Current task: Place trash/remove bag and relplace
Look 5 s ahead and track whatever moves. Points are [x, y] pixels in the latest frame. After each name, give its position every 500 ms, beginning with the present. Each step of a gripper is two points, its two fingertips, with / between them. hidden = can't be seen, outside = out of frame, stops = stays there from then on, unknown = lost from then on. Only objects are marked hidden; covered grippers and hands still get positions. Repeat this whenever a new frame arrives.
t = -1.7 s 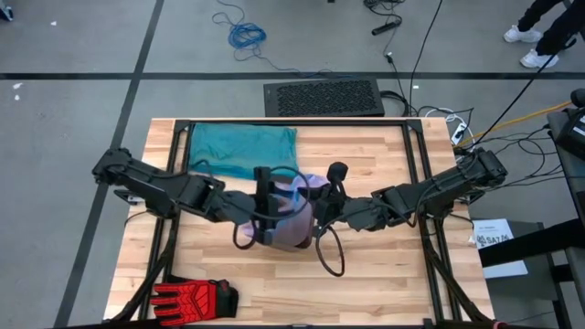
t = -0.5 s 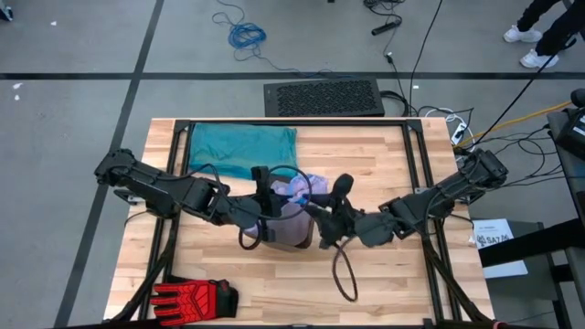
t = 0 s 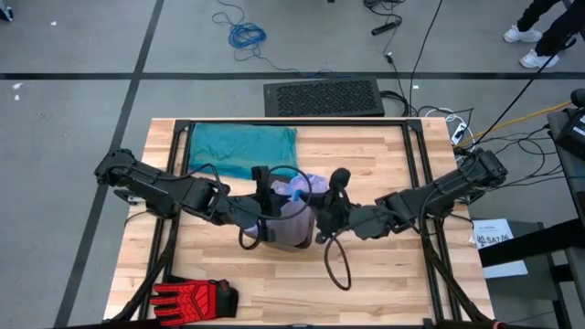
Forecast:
robot's right gripper: [300, 194]/[300, 193] [301, 192]/[303, 187] [297, 204]/[298, 193] [302, 223]/[301, 212] [299, 209]/[299, 199] [299, 199]/[299, 199] [302, 217]/[303, 210] [296, 219]/[295, 211] [292, 205]/[292, 202] [292, 204]/[292, 200] [296, 202]/[296, 202]

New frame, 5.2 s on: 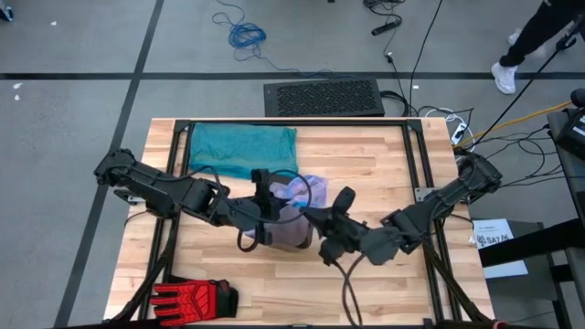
robot's left gripper: [290, 201]/[290, 201] [291, 199]/[291, 203] [291, 199]/[291, 203] [291, 198]/[291, 202] [292, 214]/[291, 218] [295, 210]/[295, 214] [294, 209]/[293, 211] [286, 209]/[285, 221] [286, 187]/[289, 201] [291, 192]/[294, 206] [293, 196]/[293, 197]
robot's right gripper: [301, 207]/[301, 207] [304, 210]/[304, 207] [299, 208]/[300, 200] [299, 208]/[299, 208] [298, 211]/[298, 211] [295, 219]/[295, 219] [298, 220]/[298, 220] [296, 210]/[296, 210] [294, 197]/[294, 197] stops

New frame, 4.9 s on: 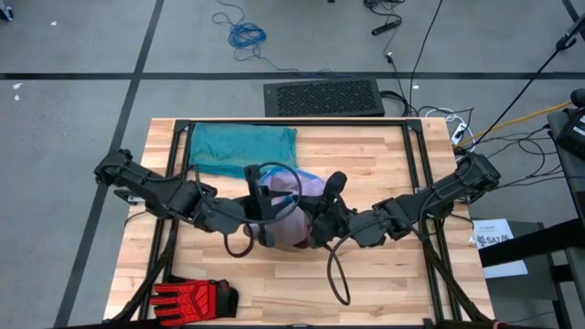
purple trash bag with blue drawstrings: [290, 204] [291, 203] [291, 202] [290, 201] [289, 200] [286, 199] [282, 196] stops
robot's left gripper: [292, 192]/[293, 198] [294, 197]/[294, 197] [294, 194]/[294, 194] [294, 191]/[294, 191] [294, 191]/[294, 191] [285, 180]/[285, 180] [271, 166]/[271, 166] [264, 158]/[264, 158] [256, 154]/[261, 164] [250, 155]/[256, 168] [245, 157]/[250, 170]
robot's right gripper: [293, 196]/[293, 196] [301, 191]/[301, 189] [323, 206]/[325, 198] [300, 218]/[310, 201] [283, 201]/[294, 187] [289, 207]/[289, 207] [288, 214]/[288, 214] [288, 217]/[288, 217] stops

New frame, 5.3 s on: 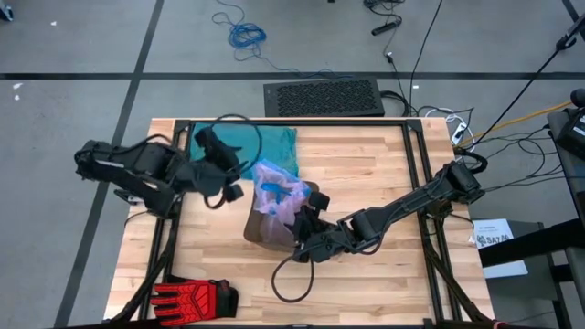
robot's left gripper: [242, 148]/[248, 159] [248, 150]/[252, 161] [254, 156]/[258, 165] [257, 161]/[257, 161] [258, 147]/[258, 147] [255, 144]/[255, 144] [260, 149]/[260, 151] [261, 140]/[265, 153] [267, 143]/[269, 153] [269, 148]/[269, 148] [269, 156]/[269, 156]
robot's right gripper: [286, 224]/[289, 216] [286, 224]/[288, 216] [286, 224]/[288, 217] [286, 224]/[288, 217] [284, 225]/[286, 217] [286, 235]/[289, 220] [310, 212]/[315, 194] [312, 211]/[316, 193] [312, 211]/[317, 193] [315, 195]/[321, 178] [314, 169]/[312, 153]

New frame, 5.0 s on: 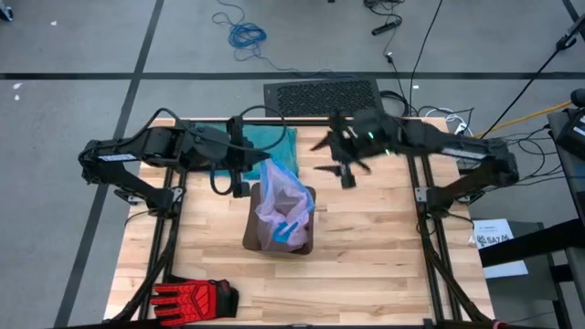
purple trash bag with blue drawstrings: [283, 206] [281, 209] [278, 213] [276, 216] [278, 216] [281, 216] [280, 217] [276, 218] stops
robot's left gripper: [269, 156]/[269, 156] [269, 162]/[269, 162] [272, 162]/[272, 162] [273, 165]/[273, 165] [272, 166]/[272, 166] [272, 171]/[272, 171] [274, 171]/[274, 171] [271, 169]/[271, 169] [261, 172]/[261, 172] [256, 164]/[256, 164] [253, 158]/[253, 158]
robot's right gripper: [314, 169]/[312, 153] [284, 183]/[275, 171] [279, 208]/[267, 199] [267, 208]/[267, 208] [284, 206]/[276, 195] [280, 185]/[271, 168] [272, 209]/[260, 198] [263, 208]/[263, 208] [268, 211]/[268, 211] [270, 207]/[269, 206] [291, 199]/[286, 186]

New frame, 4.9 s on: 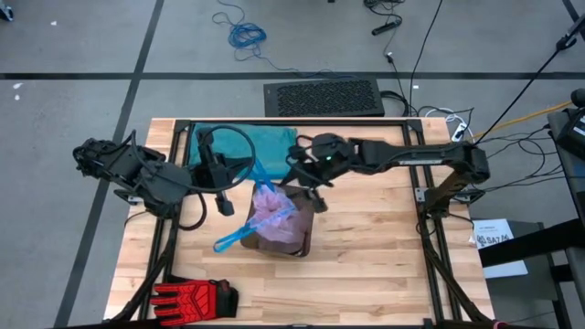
purple trash bag with blue drawstrings: [275, 218] [274, 218] [267, 222] [262, 222] [268, 215] [286, 190] [319, 163] [343, 150] [355, 149] [371, 143] [395, 133]
robot's left gripper: [253, 159]/[253, 159] [253, 157]/[253, 157] [252, 157]/[252, 157] [253, 157]/[253, 157] [253, 147]/[257, 158] [247, 151]/[251, 162] [238, 144]/[245, 156] [239, 140]/[239, 140] [249, 154]/[249, 154] [285, 158]/[285, 158] [273, 149]/[273, 149]
robot's right gripper: [282, 198]/[278, 188] [287, 210]/[280, 191] [261, 234]/[252, 216] [251, 238]/[247, 230] [254, 222]/[254, 222] [275, 187]/[275, 187] [323, 134]/[323, 134] [360, 111]/[360, 111] [361, 120]/[361, 120] [376, 115]/[376, 115] [383, 123]/[383, 123]

